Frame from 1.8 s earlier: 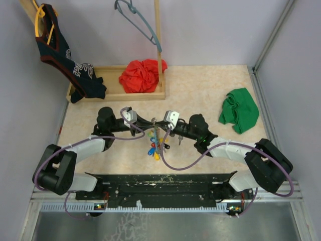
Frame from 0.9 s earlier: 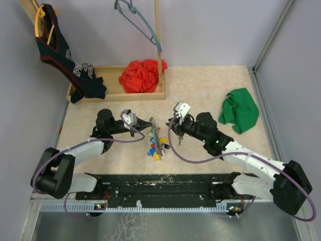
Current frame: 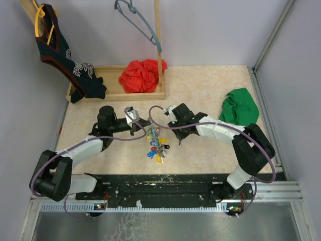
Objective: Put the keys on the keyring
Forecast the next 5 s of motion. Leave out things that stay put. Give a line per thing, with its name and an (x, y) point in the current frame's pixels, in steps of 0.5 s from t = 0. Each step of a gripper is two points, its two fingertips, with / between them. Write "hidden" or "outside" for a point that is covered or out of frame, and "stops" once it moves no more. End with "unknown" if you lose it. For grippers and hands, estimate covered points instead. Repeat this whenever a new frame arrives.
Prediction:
silver key with black tag: (180, 140) (180, 140) (180, 140) (179, 140) (180, 137) hidden (164, 120) (159, 127) stops
robot's right gripper: (178, 137)/(182, 134) (180, 134)/(184, 132) (180, 136)/(183, 135) (180, 135)/(181, 135) (179, 132)/(179, 132) (172, 118)/(172, 118) (166, 115)/(166, 114) (160, 122)/(160, 122) stops

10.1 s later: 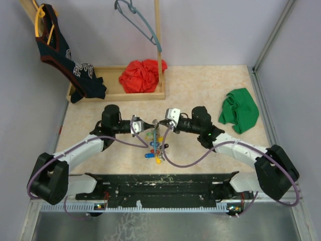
silver key with black tag: (159, 129) (178, 140) (181, 145) (180, 142) (181, 142) (181, 142) (181, 142) (181, 142) (181, 141) (175, 134) (168, 127)
robot's right gripper: (159, 122)/(159, 122) (179, 139)/(180, 139) (183, 140)/(184, 140) (182, 136)/(183, 136) (179, 131)/(184, 128) (180, 134)/(185, 132) (179, 137)/(182, 136) (180, 138)/(181, 137) (181, 138)/(181, 138) (174, 126)/(174, 126) (168, 121)/(168, 121)

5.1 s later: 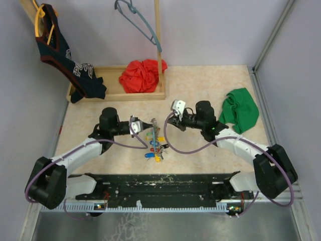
silver key with black tag: (167, 126) (163, 129) (159, 131) (159, 131) (159, 131) (158, 131) (157, 131) (157, 131) hidden hidden hidden
robot's right gripper: (166, 121)/(166, 120) (160, 125)/(160, 125) stops

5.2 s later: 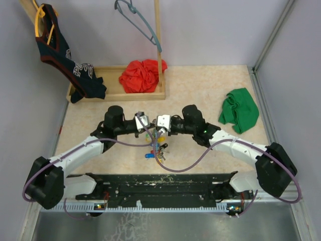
robot's left gripper: (155, 126)/(155, 126) (155, 124)/(155, 124) (155, 124)/(155, 124) (155, 124)/(155, 124) (156, 122)/(156, 122) (157, 123)/(157, 123) (155, 121)/(156, 124) (157, 122)/(158, 128) (161, 122)/(162, 128) (161, 122)/(162, 124) (161, 123)/(161, 123)
robot's right gripper: (159, 125)/(159, 124) (161, 125)/(161, 123) (159, 126)/(160, 120) (160, 129)/(162, 121) (157, 129)/(159, 121) (157, 128)/(158, 125) (160, 121)/(160, 121) (162, 122)/(162, 121) (162, 122)/(162, 121) (162, 122)/(162, 121) (166, 122)/(166, 121)

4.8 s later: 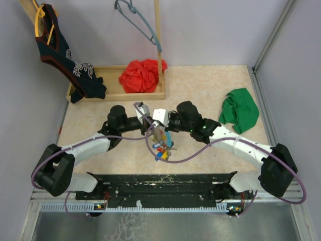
robot's right gripper: (163, 122)/(163, 121) (169, 124)/(169, 123) (166, 129)/(166, 129) (164, 119)/(164, 118) (163, 122)/(163, 122) (163, 122)/(163, 121) (168, 126)/(169, 125) (165, 130)/(165, 129) (161, 131)/(162, 130) (164, 124)/(164, 123) (164, 125)/(164, 124)

